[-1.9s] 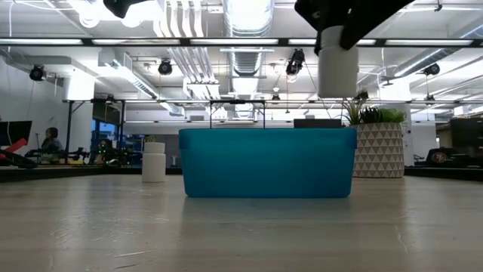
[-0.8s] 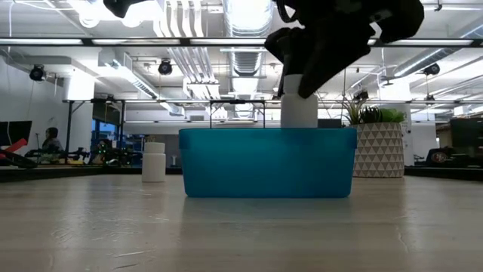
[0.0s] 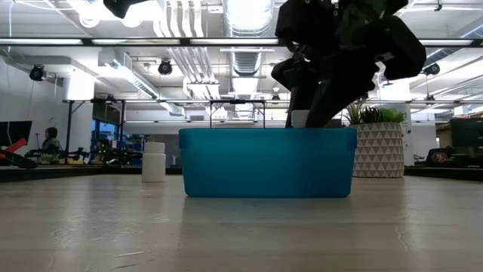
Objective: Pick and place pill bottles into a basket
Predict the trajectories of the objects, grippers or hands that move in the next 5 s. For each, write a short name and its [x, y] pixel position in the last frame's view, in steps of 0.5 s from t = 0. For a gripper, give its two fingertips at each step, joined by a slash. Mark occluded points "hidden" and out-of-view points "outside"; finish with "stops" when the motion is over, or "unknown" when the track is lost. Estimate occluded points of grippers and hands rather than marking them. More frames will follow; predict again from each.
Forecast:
white pill bottle: [307, 144] [312, 155] [313, 153] hidden hidden hidden hidden hidden hidden hidden hidden
robot's right gripper: [306, 127]/[291, 127] [314, 139]/[299, 139] [316, 137]/[299, 138] [324, 145]/[304, 145] [323, 144]/[304, 144] [322, 143]/[303, 142] [318, 122]/[298, 123] [323, 96]/[305, 101] [397, 39]/[359, 58] outside/[413, 25] outside/[475, 8]

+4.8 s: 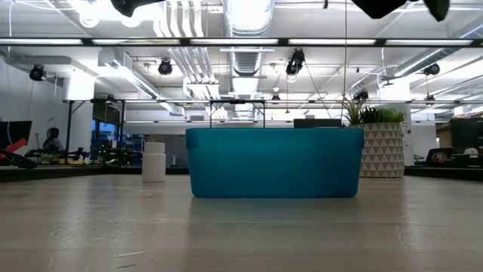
robot's right gripper: outside/[448, 13] outside outside outside outside outside outside outside outside outside outside

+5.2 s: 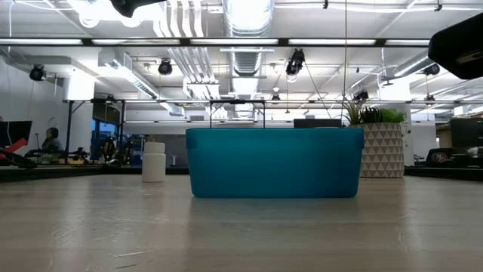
white pill bottle: hidden hidden hidden [398, 53] [342, 67] [294, 83] [284, 95] [273, 122] [272, 157] hidden hidden
robot's right gripper: outside outside outside outside/[443, 37] [347, 43]/[322, 52] [295, 67]/[282, 71] [290, 78]/[278, 82] [278, 106]/[266, 107] [281, 140]/[268, 140] [281, 140]/[266, 140] [290, 147]/[272, 147]

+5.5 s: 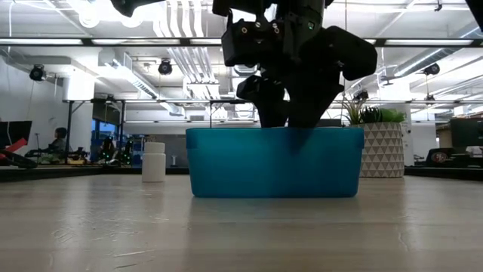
robot's left gripper: outside outside outside [152, 19]/[152, 19] [150, 17]/[150, 17] [160, 20]/[160, 20] [167, 43]/[167, 43] [163, 37]/[165, 37] [158, 43]/[159, 39] [154, 77]/[152, 74] [152, 112]/[147, 113]
robot's right gripper: [292, 148]/[270, 149] [290, 116]/[268, 120] [267, 58]/[257, 72] [230, 47]/[229, 51] [240, 37]/[240, 37] [286, 5]/[286, 5] [297, 7]/[297, 7] [296, 15]/[296, 15] stops

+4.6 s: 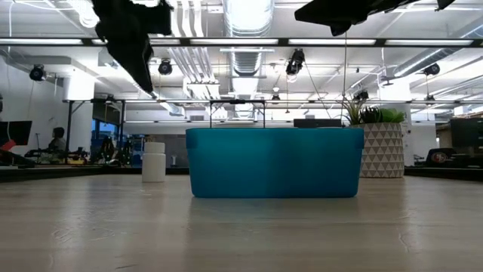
white pill bottle: [154, 162] [154, 162] [154, 162] [154, 162] [155, 162] [159, 162] [164, 162] [164, 160] [160, 145] [169, 116] [181, 104]
robot's left gripper: [152, 87]/[149, 85] [154, 115]/[148, 116] [156, 131]/[146, 133] [163, 135]/[154, 137] [158, 141]/[149, 143] [163, 146]/[155, 148] [167, 155]/[159, 157] [166, 153]/[160, 155] [162, 136]/[156, 137] [173, 105]/[167, 101] [180, 94]/[171, 88]

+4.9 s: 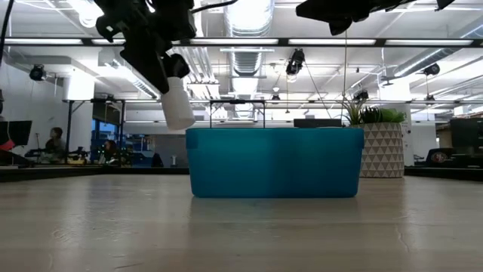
white pill bottle: [177, 104] [199, 104] [218, 107] [229, 115] [242, 119] [253, 115] [259, 122] [263, 138] [264, 145] [266, 147] hidden
robot's left gripper: [179, 95]/[170, 89] [202, 78]/[194, 71] [221, 101]/[214, 96] [232, 102]/[225, 98] [245, 108]/[239, 105] [250, 111]/[243, 108] [256, 105]/[250, 102] [263, 127]/[256, 125] [270, 130]/[266, 129] [271, 134]/[267, 133] [270, 138]/[266, 137]
robot's right gripper: [296, 11]/[296, 11] [314, 28]/[314, 28] [321, 32]/[321, 32] [321, 32]/[321, 32] [321, 32]/[321, 32] [321, 32]/[321, 32] [326, 31]/[326, 31] [327, 30]/[327, 30] [330, 31]/[330, 31] [343, 37]/[343, 37] [343, 37]/[343, 37]

